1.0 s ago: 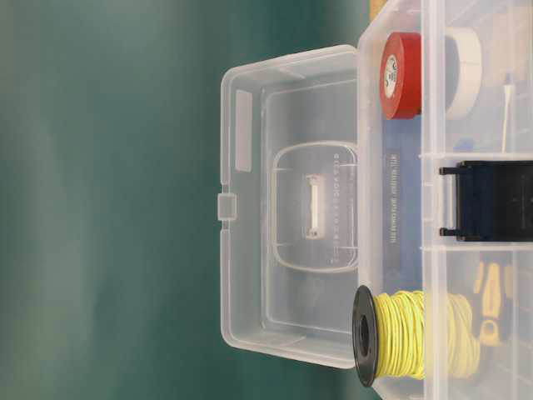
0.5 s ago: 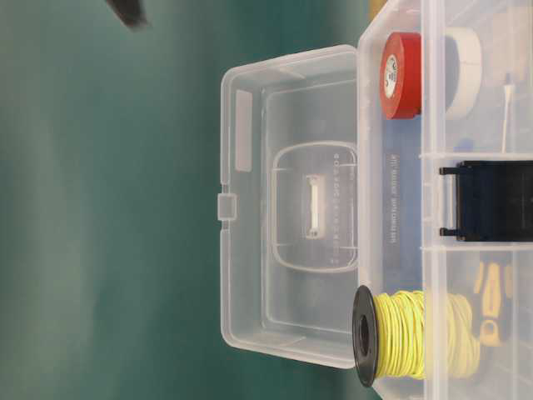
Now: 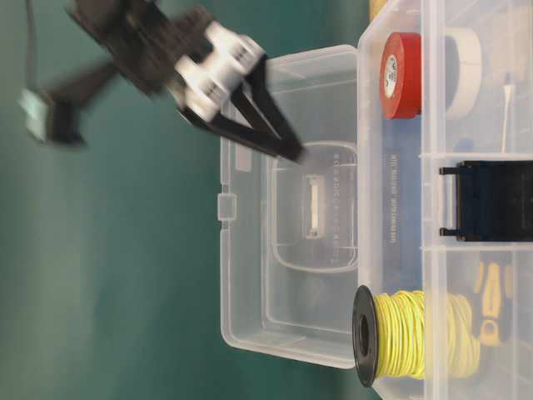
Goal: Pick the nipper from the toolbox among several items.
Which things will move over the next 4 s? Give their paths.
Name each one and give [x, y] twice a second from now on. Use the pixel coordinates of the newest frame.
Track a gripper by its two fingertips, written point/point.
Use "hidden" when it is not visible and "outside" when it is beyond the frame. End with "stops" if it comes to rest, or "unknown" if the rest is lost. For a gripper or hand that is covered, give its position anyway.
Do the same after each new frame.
blue-handled nipper: [466, 204] [466, 204] [405, 195] [329, 184] [305, 168] [477, 132] hidden hidden hidden
black robot gripper: [297, 159]/[302, 152] [433, 192]/[443, 185] [398, 190]/[408, 183] [321, 179]/[330, 173] [295, 166]/[305, 159] [463, 144]/[484, 130] [430, 128]/[454, 103] [349, 112]/[374, 76] [301, 103]/[328, 60]

